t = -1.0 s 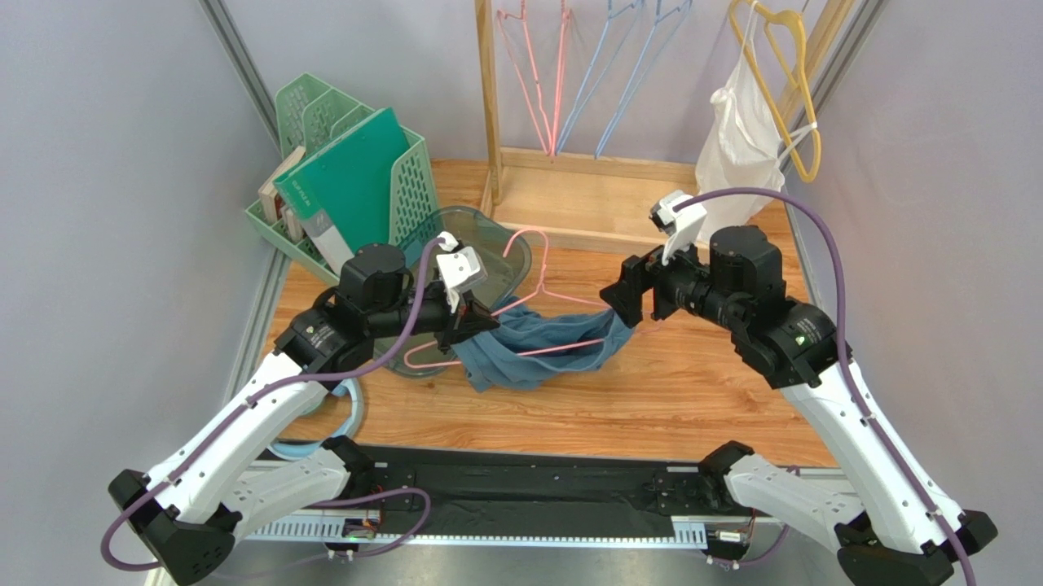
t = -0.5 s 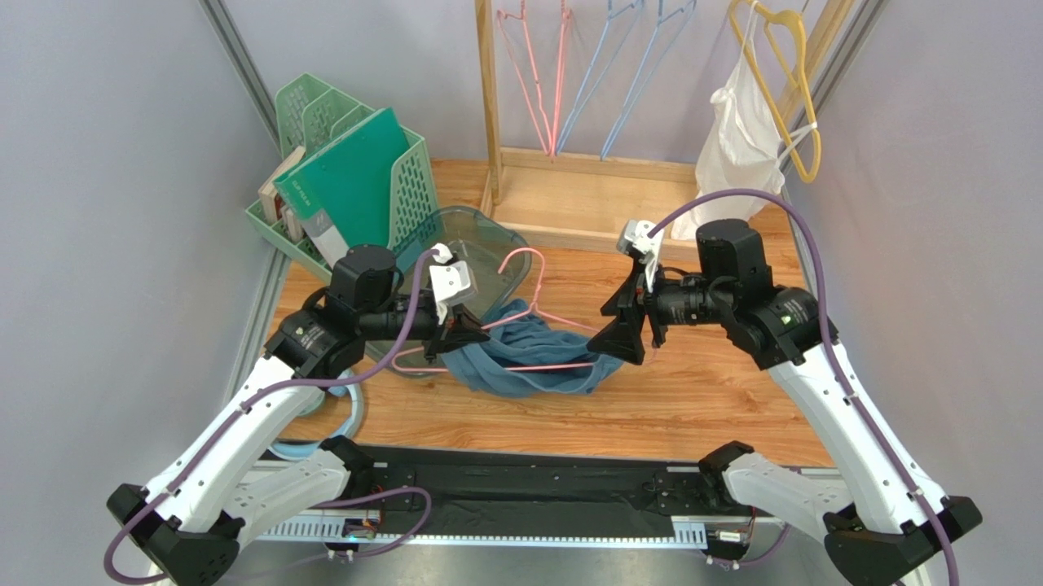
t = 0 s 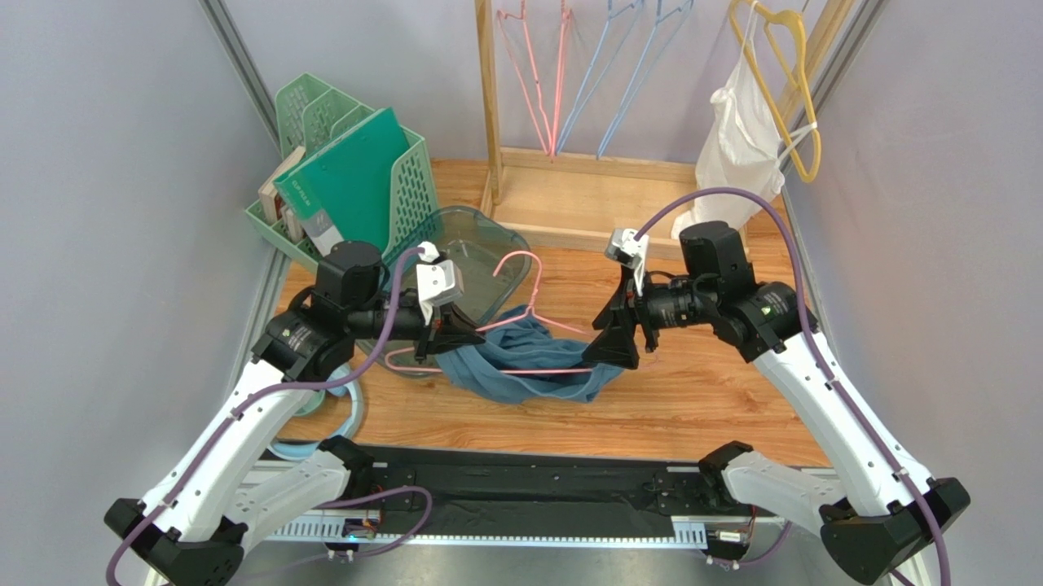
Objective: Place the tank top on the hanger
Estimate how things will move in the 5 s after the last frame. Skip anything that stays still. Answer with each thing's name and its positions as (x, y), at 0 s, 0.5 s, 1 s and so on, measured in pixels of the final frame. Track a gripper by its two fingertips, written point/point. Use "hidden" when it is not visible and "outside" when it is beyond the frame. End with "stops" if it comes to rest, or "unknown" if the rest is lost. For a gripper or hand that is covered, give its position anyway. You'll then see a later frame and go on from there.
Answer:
blue tank top: (526, 360) (525, 366) (531, 380) (529, 386) (531, 368) (547, 345) (583, 328) (631, 299) (649, 262) (661, 225) (677, 193)
pink wire hanger: (517, 339) (519, 338) (536, 343) (538, 342) (547, 315) (581, 288) (631, 272) (680, 239) (700, 189) (715, 131) (727, 80)
robot's left gripper: (486, 336)/(486, 336) (479, 333)/(479, 333) (478, 312)/(484, 335) (471, 283)/(490, 328) (449, 265)/(479, 307) (430, 256)/(467, 293) stops
robot's right gripper: (584, 355)/(593, 326) (584, 355)/(586, 347) (582, 355)/(582, 355) (585, 352)/(585, 352) (590, 331)/(590, 331) (615, 314)/(615, 314) (661, 307)/(661, 307) (711, 287)/(711, 287) (710, 236)/(710, 236) (730, 170)/(730, 170) (745, 109)/(745, 109)

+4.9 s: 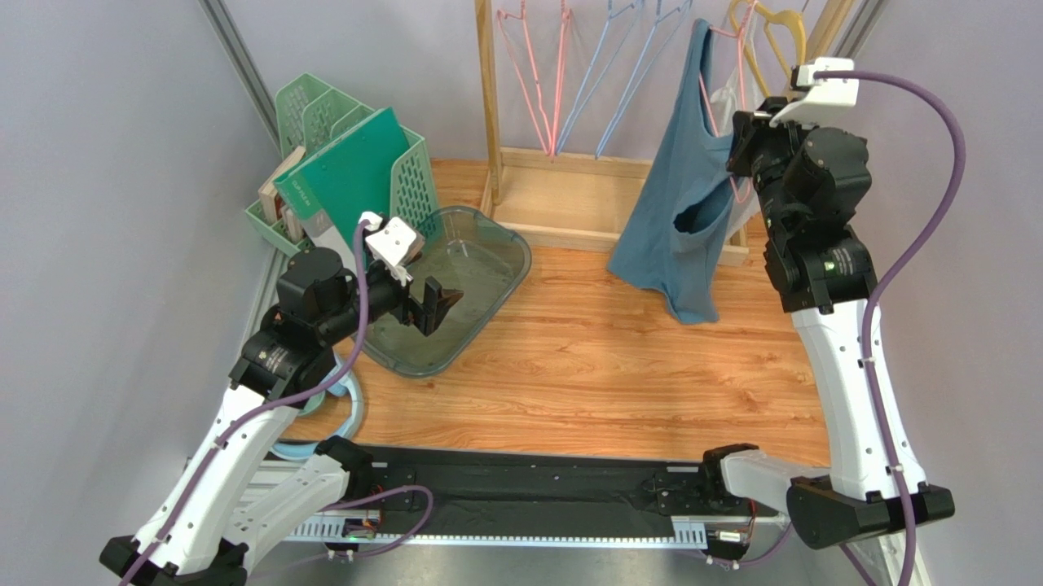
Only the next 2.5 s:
blue tank top: (678, 195) (668, 174) (673, 174) (670, 182) (675, 179) (676, 174)
pink wire hanger: (728, 83) (719, 57) (725, 62) (717, 78) (723, 78) (728, 75)
robot's left gripper: (422, 254)/(462, 290) (421, 254)/(461, 289) (421, 254)/(461, 289) (422, 254)/(461, 290) (421, 254)/(461, 289) (390, 245)/(437, 269)
robot's right gripper: (745, 114)/(745, 114) (738, 74)/(738, 74) (741, 78)/(741, 78) (732, 99)/(732, 99) (712, 89)/(769, 95) (698, 164)/(755, 166)

